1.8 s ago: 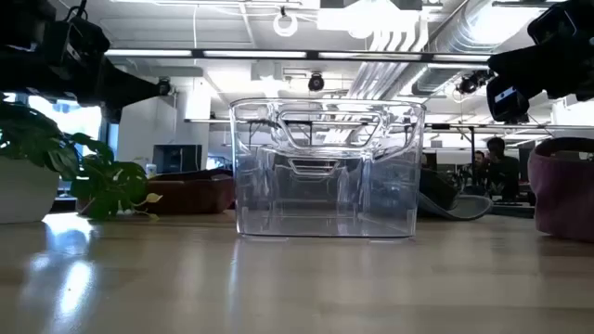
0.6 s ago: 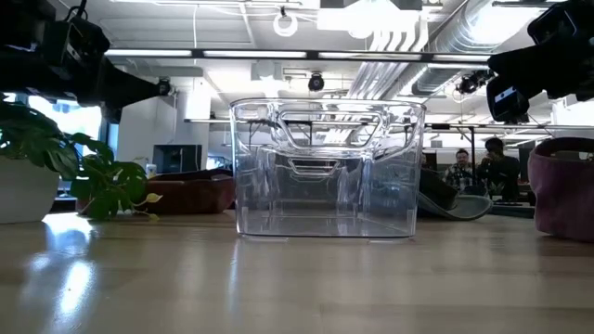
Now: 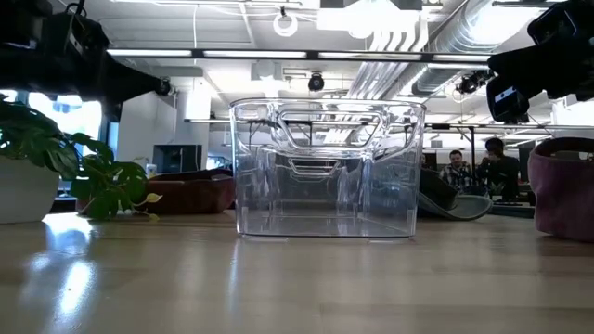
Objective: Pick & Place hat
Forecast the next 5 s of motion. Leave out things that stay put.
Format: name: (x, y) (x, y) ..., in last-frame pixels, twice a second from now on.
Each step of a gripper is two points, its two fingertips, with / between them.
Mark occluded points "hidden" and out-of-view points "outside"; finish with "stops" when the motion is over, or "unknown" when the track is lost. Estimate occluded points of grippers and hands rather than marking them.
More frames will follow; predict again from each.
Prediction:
dark green baseball cap: hidden hidden hidden hidden hidden hidden hidden (130, 39) (116, 64) (95, 81) (67, 95)
leafy plant in white pot: (35, 163) (35, 163) (35, 163) (35, 163) (35, 163) (35, 163) (35, 163) (35, 163) (57, 176) (74, 185) (74, 182)
robot's left gripper: (161, 86)/(161, 86) (165, 15)/(165, 15) (231, 18)/(231, 18) outside outside outside outside outside outside outside outside

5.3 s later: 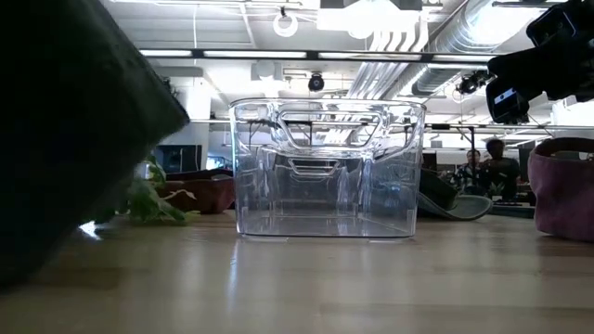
dark green baseball cap: (65, 130) (65, 141) (45, 147) (45, 147) (45, 147) (47, 181) (48, 184) (48, 184) (47, 183) (45, 135) hidden
leafy plant in white pot: (74, 182) hidden (43, 162) stops

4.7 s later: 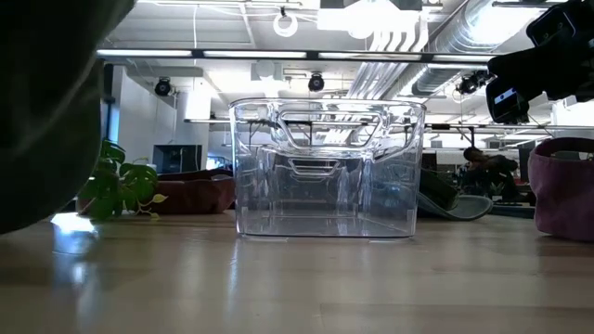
dark green baseball cap: (45, 104) hidden (340, 19) (301, 104) (311, 135) (312, 146) (313, 152) (313, 152) (313, 155) stops
robot's left gripper: outside outside outside (306, 11)/(305, 11) (314, 64)/(313, 64) (328, 88)/(322, 90) (292, 96)/(290, 90) (265, 69)/(263, 66) (292, 103)/(292, 103) (285, 47)/(285, 47) outside
robot's right gripper: (490, 66)/(490, 66) (490, 66)/(490, 67) (490, 66)/(490, 66) (490, 66)/(490, 66) (490, 67)/(490, 67) (490, 66)/(490, 66) (490, 66)/(490, 66) (490, 66)/(490, 66) (490, 67)/(490, 67) (490, 66)/(490, 66) (471, 51)/(471, 51)

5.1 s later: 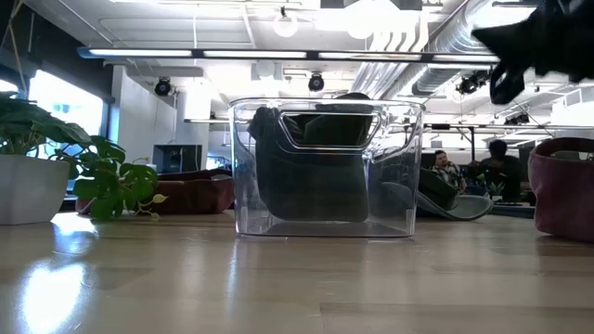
purple baseball cap: (568, 189) (568, 189) (568, 189) (570, 179) (569, 191) (566, 203) (563, 203) (562, 202) (567, 199) (571, 195) (547, 135)
robot's left gripper: outside (257, 6)/(258, 5) outside outside outside outside outside outside outside outside outside
robot's right gripper: (472, 30)/(472, 30) (466, 38)/(466, 38) (503, 147)/(503, 147) (568, 156)/(568, 156) outside outside outside (544, 89)/(544, 91) (514, 131)/(506, 163) (577, 218)/(561, 225) outside

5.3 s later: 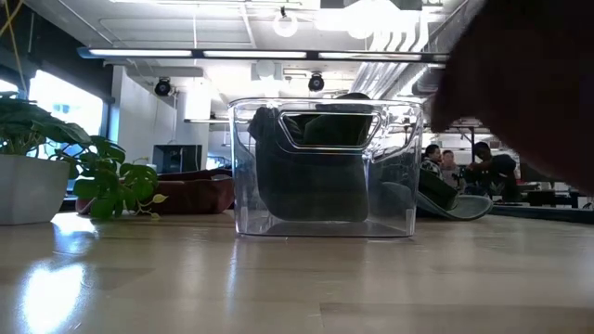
purple baseball cap: (529, 91) (525, 111) (506, 173) (512, 206) (512, 206) (528, 174) (554, 122) (496, 105) (417, 97) (355, 91) hidden
robot's left gripper: outside outside outside outside outside outside outside outside outside outside (251, 17)/(251, 17)
robot's right gripper: outside (491, 31)/(490, 31) outside outside outside (591, 234)/outside (576, 42)/(577, 47) outside outside (337, 57)/(336, 58) (312, 93)/(310, 92)

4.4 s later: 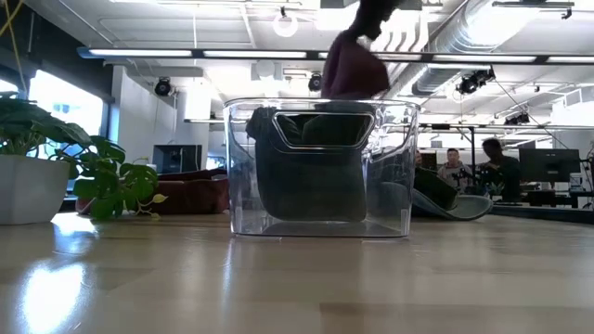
dark green baseball cap: (311, 158) (311, 158) (311, 158) (311, 158) (311, 158) (311, 158) (311, 158) (311, 158) (311, 158) (312, 154) (324, 132)
dark cap with grey brim: (434, 195) (434, 195) (434, 195) (434, 195) (434, 195) (434, 195) (434, 195) (434, 195) (435, 190) (436, 154) (424, 28)
robot's left gripper: outside (252, 11)/(252, 11) (249, 26)/(249, 26) (253, 22)/(253, 22) (253, 22)/(253, 22) (256, 17)/(256, 17) (251, 18)/(251, 18) (252, 20)/(252, 20) (267, 25)/(267, 25) (271, 4)/(271, 4) outside
robot's right gripper: (343, 39)/(343, 40) (317, 93)/(316, 92) (312, 115)/(311, 113) (311, 123)/(309, 121) (319, 86)/(319, 80) (390, 78)/(393, 85) (450, 136)/(456, 141) (413, 184)/(417, 183) (419, 207)/(424, 199) (455, 130)/(455, 130) outside

